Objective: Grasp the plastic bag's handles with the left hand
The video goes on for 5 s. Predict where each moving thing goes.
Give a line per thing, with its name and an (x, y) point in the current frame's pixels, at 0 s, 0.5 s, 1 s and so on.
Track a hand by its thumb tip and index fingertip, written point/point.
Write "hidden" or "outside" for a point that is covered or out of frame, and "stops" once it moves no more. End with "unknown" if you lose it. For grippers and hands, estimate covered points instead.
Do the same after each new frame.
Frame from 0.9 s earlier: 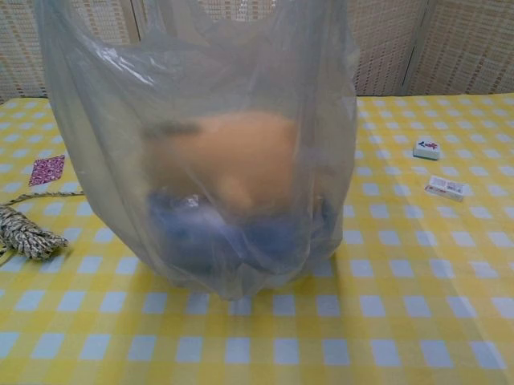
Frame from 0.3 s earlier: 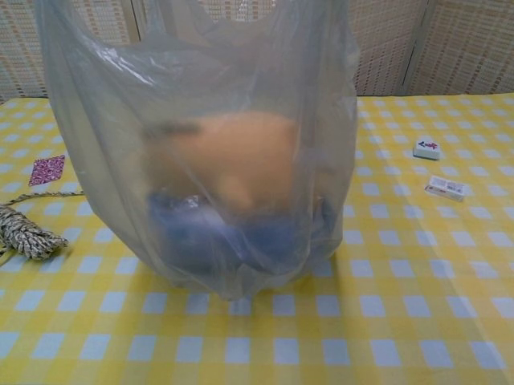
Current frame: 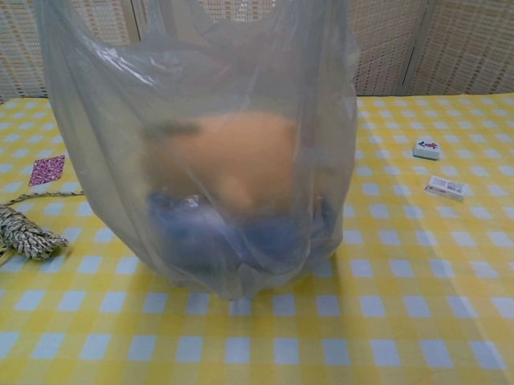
translucent plastic bag: (210, 140) (210, 140) (210, 140) (210, 140) (213, 142) (220, 148) (217, 149) (220, 153) (230, 159) (228, 171) (243, 163)
left robot hand: outside outside (0, 84)/(26, 0) (0, 64)/(100, 0) (6, 86)/(152, 0) (23, 115)/(209, 0) (53, 115)/(228, 0) (83, 123)/(258, 0) (116, 120)/(299, 0) (145, 134)/(327, 9) (162, 44)/(371, 0)

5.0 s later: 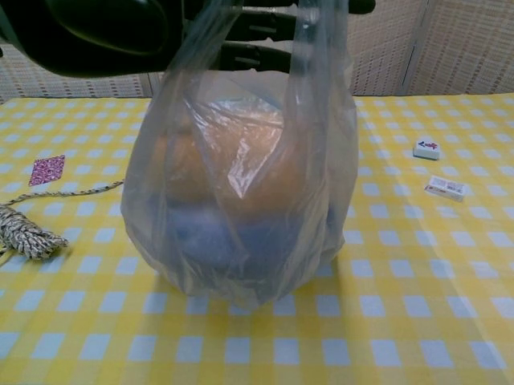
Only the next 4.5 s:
translucent plastic bag: (243, 163) (244, 152) (250, 147) (251, 151) (251, 151) (250, 148) (239, 143) (222, 147) (183, 163) (159, 172)
orange plush toy: (231, 166) (231, 166) (231, 166) (231, 166) (231, 166) (231, 166) (234, 166) (227, 169) (196, 179) (177, 184)
blue package: (239, 231) (239, 231) (239, 231) (239, 231) (239, 231) (239, 231) (239, 231) (230, 240) (200, 282) (181, 306)
left robot hand: (162, 44)/(371, 0) (169, 0)/(365, 0) (181, 0)/(369, 0) (205, 0)/(390, 0) (218, 0)/(400, 0) (221, 0)/(406, 0) (197, 0)/(380, 0) (181, 0)/(357, 0) outside outside

